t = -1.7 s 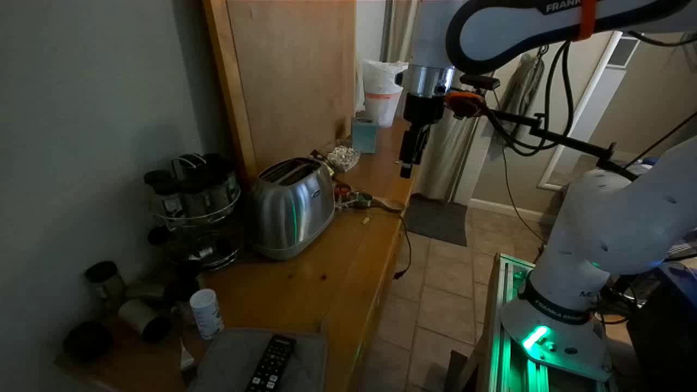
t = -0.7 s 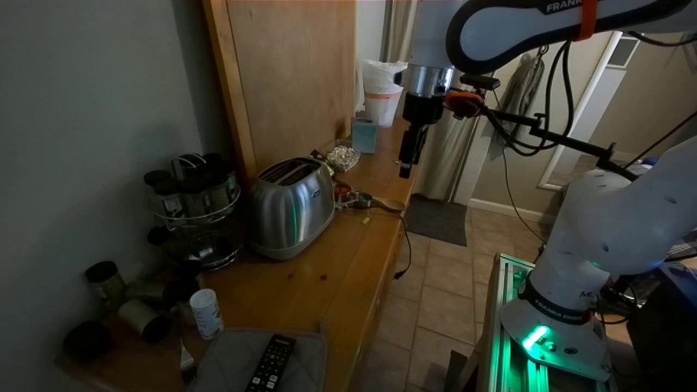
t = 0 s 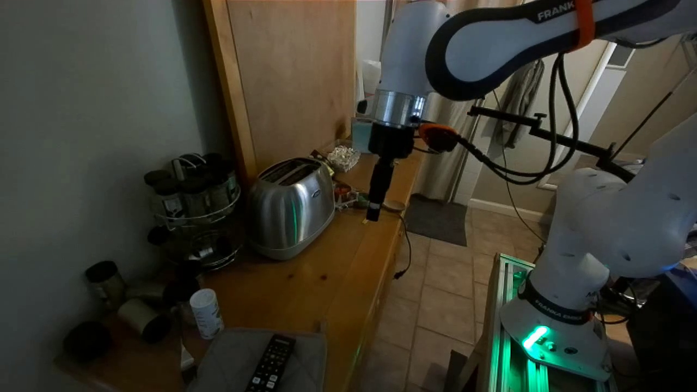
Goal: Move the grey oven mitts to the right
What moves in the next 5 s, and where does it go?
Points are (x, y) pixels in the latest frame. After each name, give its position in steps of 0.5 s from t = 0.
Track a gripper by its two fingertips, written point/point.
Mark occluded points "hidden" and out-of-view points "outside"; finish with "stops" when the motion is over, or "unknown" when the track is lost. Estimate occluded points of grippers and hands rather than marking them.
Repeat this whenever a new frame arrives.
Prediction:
gripper: (376, 204)/(371, 219) (358, 226)/(351, 240) (358, 225)/(351, 240) (345, 262)/(338, 278) (326, 289)/(319, 303) (310, 304)/(303, 318) (302, 317)/(297, 331) (304, 324)/(300, 340) (310, 326)/(307, 346) (310, 334)/(307, 352) (310, 336)/(307, 352)

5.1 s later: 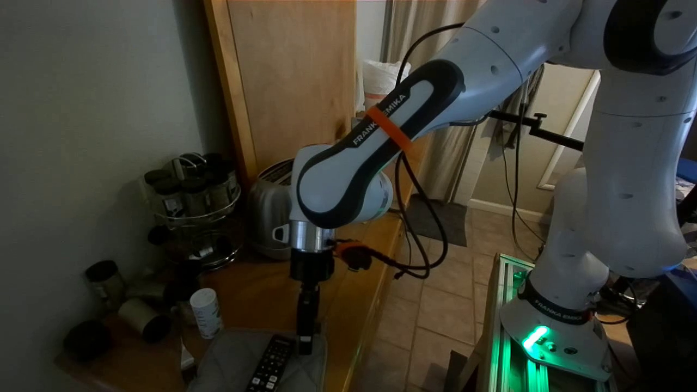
grey oven mitt: (255, 384) (252, 387) (252, 388) (252, 388) (251, 389) (251, 388) (253, 385) (258, 376) (266, 358) (279, 335) (291, 313)
black remote control: (262, 381) (260, 386) (259, 387) (259, 387) (259, 388) (259, 388) (261, 383) (266, 372) (273, 354) (284, 330) (295, 306)
gripper: (310, 336)/(307, 352) (309, 338)/(307, 349) (310, 338)/(307, 349) (311, 336)/(307, 349) (308, 339)/(304, 349) (307, 343)/(306, 345) (306, 340)/(306, 341) (313, 327)/(312, 328) (321, 311)/(320, 312) (333, 294)/(332, 295) (342, 277)/(341, 278)

